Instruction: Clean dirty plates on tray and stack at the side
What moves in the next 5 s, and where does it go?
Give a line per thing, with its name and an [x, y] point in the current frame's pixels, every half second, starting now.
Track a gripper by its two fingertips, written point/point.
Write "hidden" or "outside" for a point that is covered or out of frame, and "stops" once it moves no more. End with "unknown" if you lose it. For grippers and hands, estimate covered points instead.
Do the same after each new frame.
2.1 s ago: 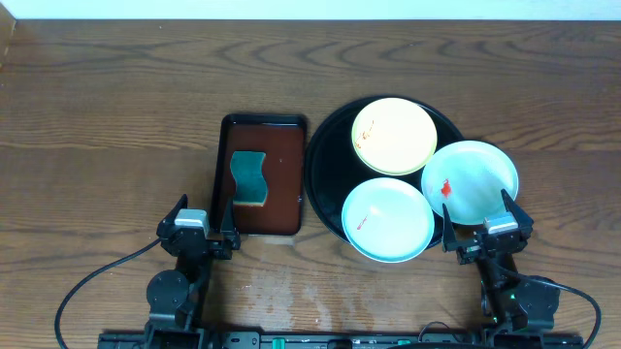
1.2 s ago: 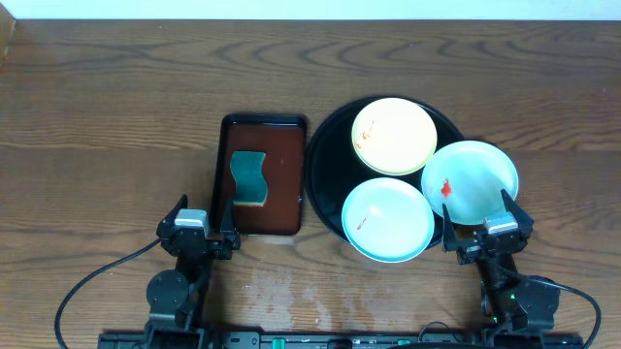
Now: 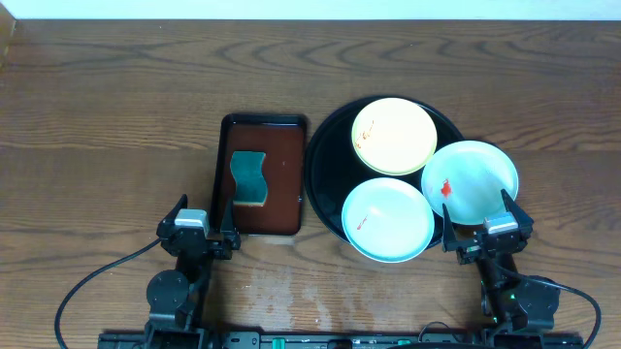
robot's left gripper: [187, 195]/[230, 199] [199, 200]/[239, 206] [190, 198]/[243, 201] [202, 172]/[252, 167] [206, 172]/[254, 166] [207, 171]/[254, 165] [208, 169]/[253, 163] [209, 169]/[252, 163] [209, 169]/[252, 163] [210, 168]/[248, 163] [227, 163]/[257, 160]
robot's right gripper: [445, 205]/[500, 192] [445, 204]/[500, 192] [438, 207]/[491, 192] [451, 190]/[506, 177] [452, 111]/[499, 106] [445, 114]/[463, 115] [431, 136]/[442, 136] [433, 134]/[438, 134] [436, 136]/[438, 136] [436, 138]/[436, 138] [432, 140]/[439, 140]

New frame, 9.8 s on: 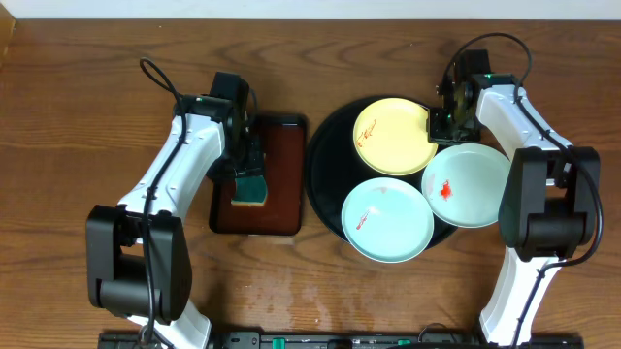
robot's left gripper: [234, 168]/[259, 165] [236, 164]/[259, 161] [236, 163]/[259, 160] [236, 164]/[259, 161] [236, 164]/[259, 161] [237, 162]/[259, 159] [236, 168]/[258, 165] [235, 171]/[257, 167] [239, 173]/[254, 170] [245, 172]/[250, 171] [243, 157]/[245, 156]
robot's right gripper: [436, 139]/[436, 139] [432, 136]/[432, 136] [424, 133]/[429, 133] [426, 139]/[430, 139] stops

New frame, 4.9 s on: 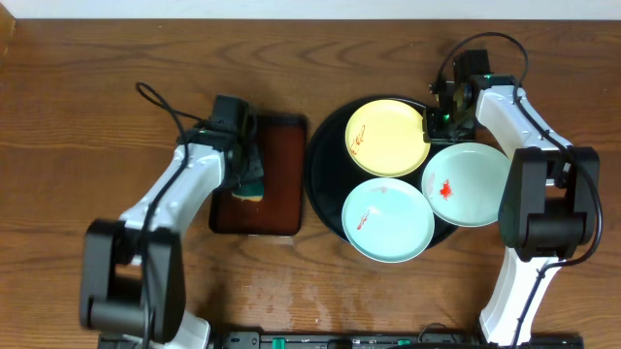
green and yellow sponge: [247, 173] [251, 147] [254, 133] [253, 137] [251, 142] [249, 138] [251, 141] [294, 120] [378, 118] stops
robot's left gripper: [244, 164]/[247, 164] [250, 140]/[253, 139] [252, 126]/[254, 126] [242, 131]/[245, 130] [244, 137]/[247, 136] [243, 120]/[246, 119] [248, 131]/[251, 131] [297, 109]/[300, 109] [378, 104]/[380, 104] [382, 95]/[385, 96] [368, 105]/[371, 105]

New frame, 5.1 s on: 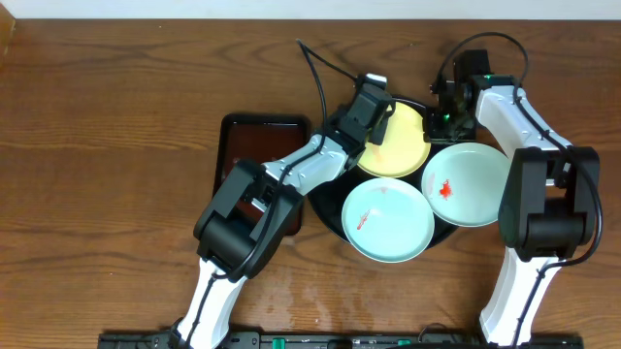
green and yellow sponge: [374, 120] [371, 127] [370, 137] [372, 147] [379, 148] [382, 142] [379, 119] [375, 104] [371, 111] [366, 119] [363, 120]
robot's left gripper: [367, 107]/[370, 108] [362, 116]/[364, 117] [366, 133]/[368, 133] [372, 143]/[374, 143] [378, 143]/[380, 143] [379, 137]/[382, 137] [380, 111]/[383, 111] [372, 92]/[375, 93] [369, 102]/[372, 103] [365, 127]/[368, 127] [370, 121]/[373, 121]

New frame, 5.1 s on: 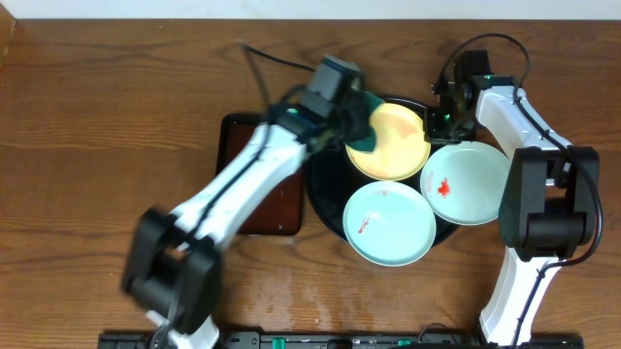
green and yellow sponge: [362, 120] [252, 166] [244, 170] [240, 168] [239, 165] [239, 158] [234, 148] [230, 142] [224, 143] stops
yellow plate: [388, 142] [388, 142] [383, 142] [387, 129] [390, 133] [374, 132] [334, 134] [298, 128] [276, 107] [276, 100] [278, 96]
robot's left gripper: [360, 117]/[363, 117] [249, 158]/[252, 158] [243, 160]/[246, 159] [236, 158]/[239, 158] [237, 155]/[240, 155] [236, 148]/[239, 148] [233, 140]/[236, 139] [227, 133]/[230, 132] [218, 135]/[220, 135] stops
robot's right gripper: [427, 137]/[432, 138] [427, 138]/[431, 138] [422, 138]/[422, 138] [429, 122]/[429, 122] [432, 126]/[432, 126] [426, 130]/[426, 130] [375, 120]/[375, 120] [333, 111]/[333, 111] [306, 86]/[306, 86] stops

